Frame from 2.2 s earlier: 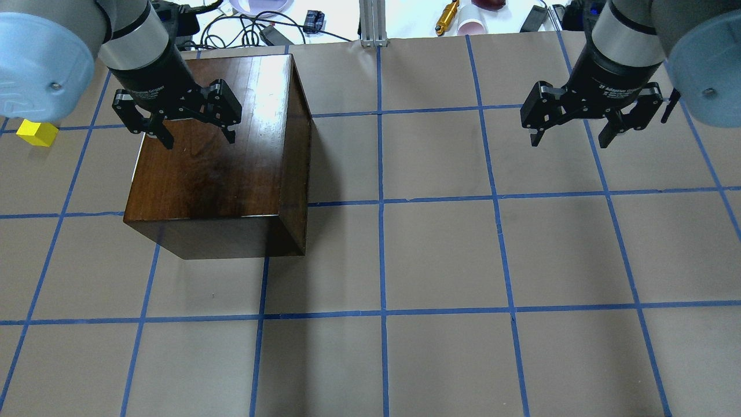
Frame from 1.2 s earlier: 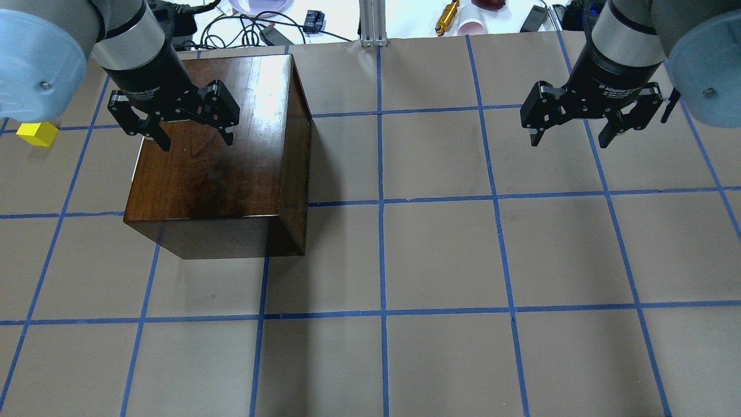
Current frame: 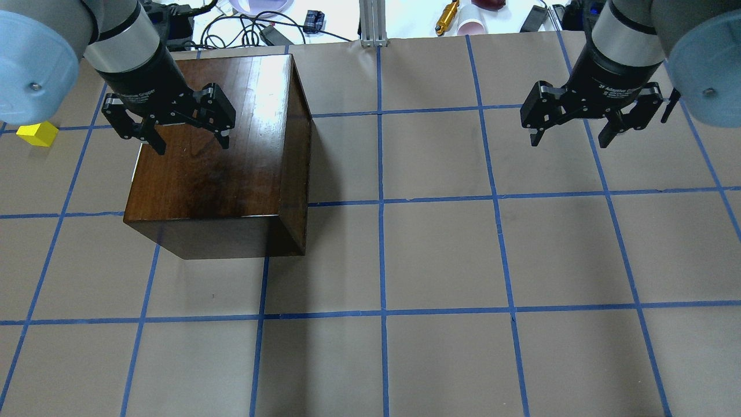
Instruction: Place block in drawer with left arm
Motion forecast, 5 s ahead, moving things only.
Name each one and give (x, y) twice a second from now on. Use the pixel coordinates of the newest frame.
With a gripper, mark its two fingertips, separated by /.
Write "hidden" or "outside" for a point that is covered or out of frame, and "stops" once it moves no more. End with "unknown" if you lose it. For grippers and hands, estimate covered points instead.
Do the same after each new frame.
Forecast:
robot's left gripper: (166, 151)/(225, 145) (160, 147)/(218, 140) (120, 138)/(177, 130) (65, 129)/(116, 123) (48, 136)/(91, 128) (67, 150)/(102, 142) (92, 156)/(125, 147) (114, 156)/(145, 148) (120, 161)/(150, 153) stops

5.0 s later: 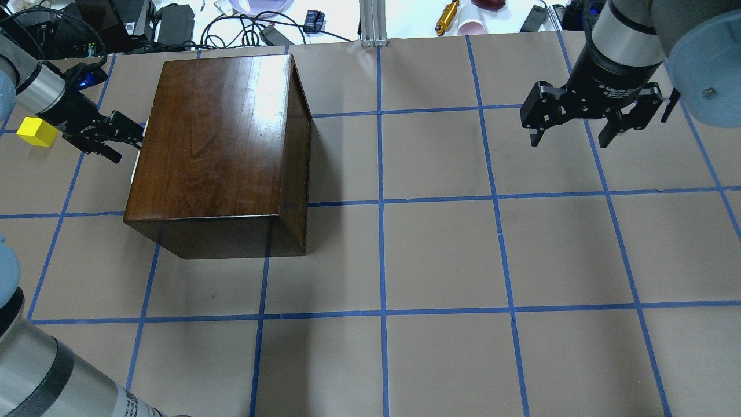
wooden drawer with metal handle: (215, 151) (214, 151) (213, 151) (211, 151) (209, 151) (206, 151) (202, 151) (196, 152) (187, 152) (180, 152) (172, 153)
robot's left gripper: (123, 161)/(153, 154) (122, 157)/(151, 152) (121, 154)/(149, 151) (119, 151)/(146, 150) (117, 149)/(144, 149) (114, 146)/(140, 147) (112, 143)/(138, 145) (106, 140)/(132, 143) (98, 138)/(124, 142) (92, 137)/(117, 142) (83, 137)/(108, 142)

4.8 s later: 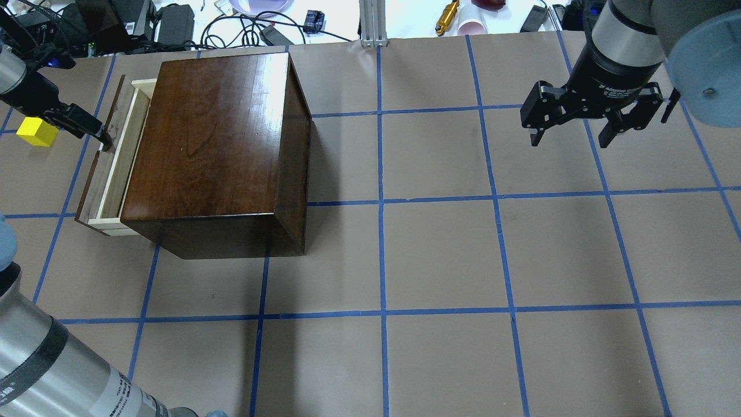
wooden drawer with metal handle: (175, 153) (167, 153) (160, 154) (154, 154) stops
robot's left gripper: (87, 137)/(112, 142) (78, 134)/(102, 140) (72, 132)/(96, 139) (64, 130)/(89, 138) (54, 123)/(81, 131) (24, 109)/(54, 116) outside/(29, 121) outside/(26, 128) (6, 127)/(39, 132) (14, 130)/(47, 135) (22, 132)/(47, 137)

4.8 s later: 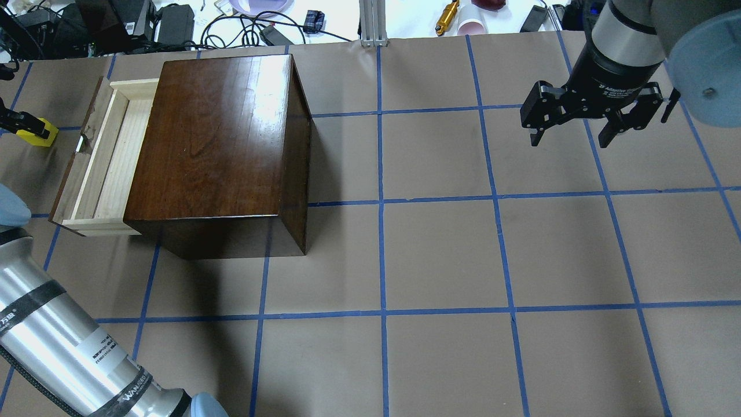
yellow block: (37, 132) (24, 121) (12, 108) (16, 78) (50, 78) (88, 102) (114, 125) (125, 133) (133, 137) stops
robot's left gripper: (18, 131)/(49, 136) (21, 130)/(40, 133) (0, 110)/(20, 113) outside/(15, 78) (42, 82)/(67, 77) (80, 115)/(104, 110) (101, 131)/(124, 127) (117, 142)/(139, 139) (125, 142)/(151, 136) (106, 133)/(144, 124) (78, 110)/(124, 100)

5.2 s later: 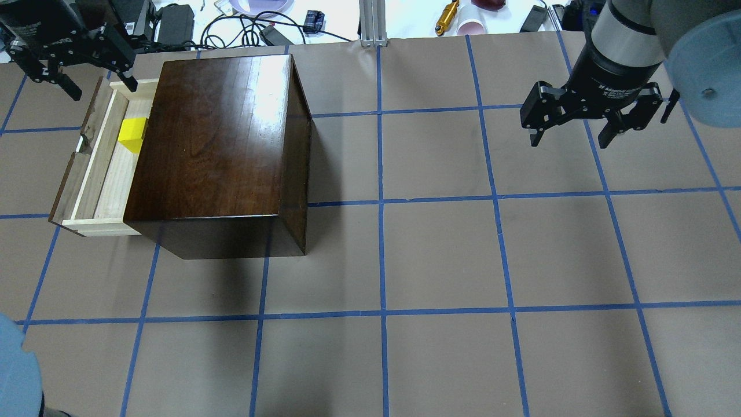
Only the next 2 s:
robot's left gripper: (81, 98)/(133, 89) (119, 90)/(176, 83) (163, 113)/(219, 110) (177, 129)/(233, 127) (178, 139)/(233, 138)

